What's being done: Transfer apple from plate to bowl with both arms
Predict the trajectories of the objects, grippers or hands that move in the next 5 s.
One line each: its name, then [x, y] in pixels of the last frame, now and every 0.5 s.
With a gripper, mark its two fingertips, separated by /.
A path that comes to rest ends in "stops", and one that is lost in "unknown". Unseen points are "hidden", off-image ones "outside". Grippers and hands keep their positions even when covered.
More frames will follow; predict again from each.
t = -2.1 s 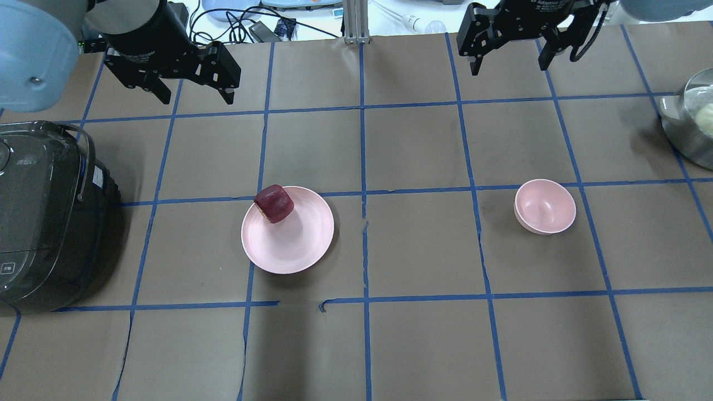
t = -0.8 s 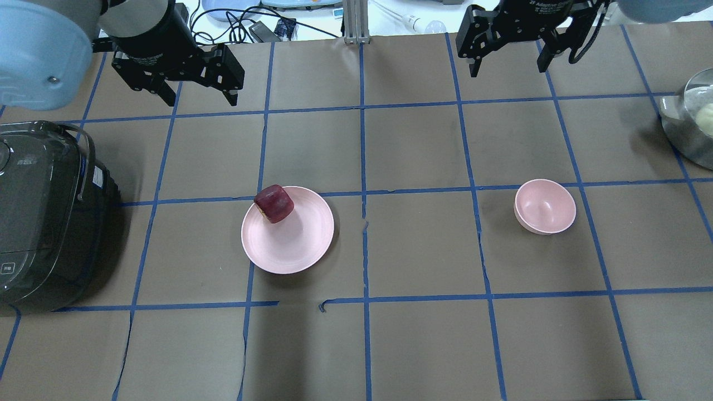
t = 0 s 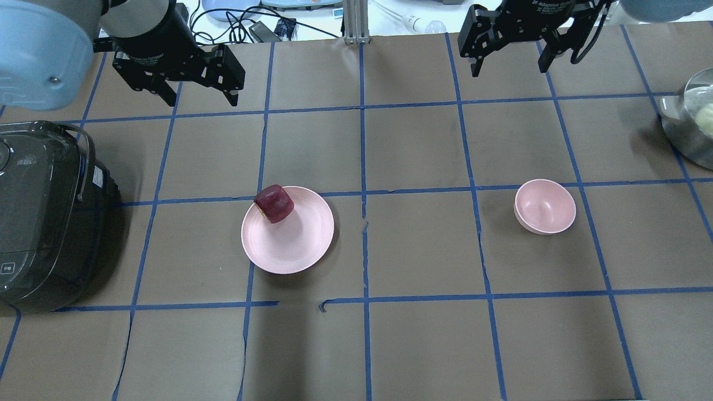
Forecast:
small pink bowl: [545, 206] [545, 206] [545, 206] [545, 206] [545, 206] [545, 206] [545, 206] [545, 206] [544, 206] [542, 204] [516, 193]
robot's left gripper: [177, 102]/[234, 101] [179, 103]/[235, 102] [179, 103]/[235, 102] [179, 104]/[236, 102] [180, 106]/[237, 103] [199, 135]/[250, 119] [229, 186]/[268, 162] [249, 201]/[282, 174] [254, 206]/[286, 180] [257, 213]/[288, 189] [262, 211]/[285, 195]
robot's right gripper: [477, 71]/[539, 68] [486, 70]/[548, 67] [488, 70]/[550, 67] [488, 70]/[550, 67] [498, 63]/[560, 61] [590, 48]/[652, 46] [591, 88]/[648, 87] [554, 182]/[598, 182] [547, 207]/[577, 205] [561, 206]/[565, 206] [543, 195]/[545, 195]

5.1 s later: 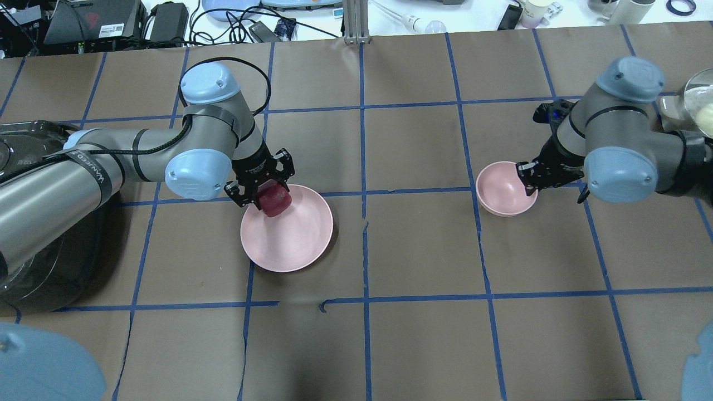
dark red apple: [273, 199] [275, 184] [285, 182] [308, 181] [330, 181] [361, 186] [397, 195] [421, 206] stops
small pink bowl: [506, 188] [451, 194] [421, 207] stops
robot's left gripper: [261, 207]/[285, 191] [258, 187]/[285, 173] [272, 183]/[302, 176] [285, 182]/[315, 180] [307, 180]/[338, 176] [351, 186]/[382, 181] [395, 190]/[425, 181] [408, 207]/[436, 197] [402, 208]/[441, 194] [358, 185]/[399, 171] [257, 151]/[305, 145]
robot's right gripper: [529, 192]/[531, 192] [462, 199]/[464, 199] [446, 211]/[448, 211] [440, 197]/[462, 199] [454, 137]/[504, 140] [471, 97]/[532, 100] stops

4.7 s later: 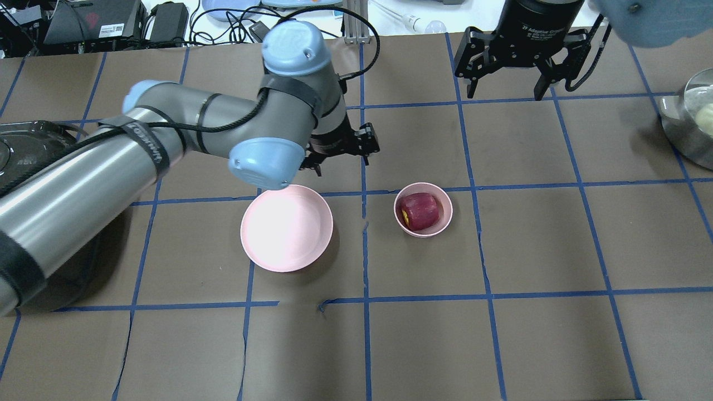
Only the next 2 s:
robot's left gripper: [323, 173]/[366, 162] [212, 137]/[264, 135] [152, 109]/[216, 109] [140, 103]/[201, 96] [145, 104]/[206, 97]

